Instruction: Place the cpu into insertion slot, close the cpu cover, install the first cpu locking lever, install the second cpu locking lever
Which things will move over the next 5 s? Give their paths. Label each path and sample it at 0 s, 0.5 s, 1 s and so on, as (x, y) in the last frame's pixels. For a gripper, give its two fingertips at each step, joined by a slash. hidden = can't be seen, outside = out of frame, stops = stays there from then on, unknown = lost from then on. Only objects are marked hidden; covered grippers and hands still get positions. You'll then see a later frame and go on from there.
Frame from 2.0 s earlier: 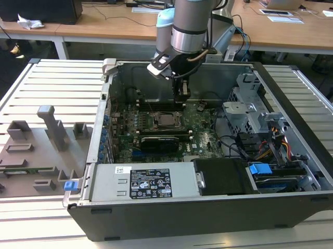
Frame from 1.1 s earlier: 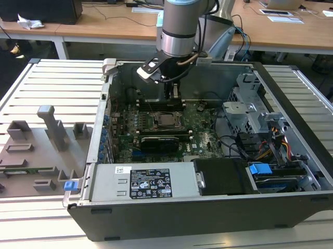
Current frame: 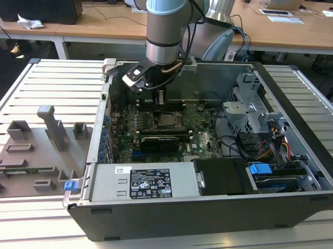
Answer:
gripper: (156, 116)/(156, 116) (155, 118)/(155, 118) (158, 118)/(158, 118) (162, 118)/(162, 118) (168, 122)/(168, 121) (168, 118)/(168, 118) (169, 115)/(169, 115) (169, 111)/(169, 110) stops

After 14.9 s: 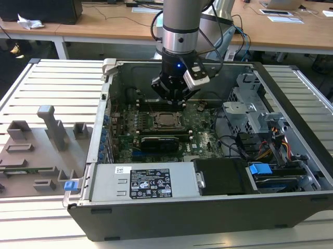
gripper: (174, 111)/(174, 111) (175, 111)/(174, 111) (175, 111)/(174, 111) (175, 111)/(175, 111) (175, 111)/(175, 111) (174, 111)/(174, 111) (170, 111)/(170, 111) (170, 110)/(169, 110) (169, 110)/(169, 110) (166, 110)/(166, 110) (163, 110)/(163, 110)

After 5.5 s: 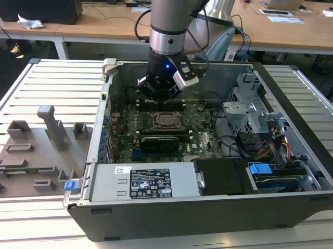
gripper: (160, 110)/(159, 110) (156, 110)/(156, 110) (152, 110)/(152, 110) (149, 110)/(149, 110) (146, 110)/(146, 110) (143, 110)/(143, 110) (142, 107)/(142, 107) (142, 105)/(142, 105) (141, 104)/(141, 104) stops

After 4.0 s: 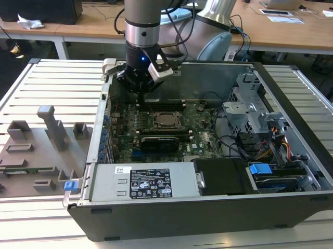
second metal cpu locking lever: (149, 104) (149, 104) (149, 104) (150, 104) (152, 104) (153, 103) (155, 103) (159, 105) (162, 106) stops
gripper: (141, 104)/(141, 104) (141, 102)/(141, 102) (141, 101)/(141, 101) (144, 101)/(143, 101) (146, 101)/(146, 101) (150, 101)/(150, 101) (152, 101)/(152, 101) (153, 101)/(153, 101) (153, 102)/(153, 102) stops

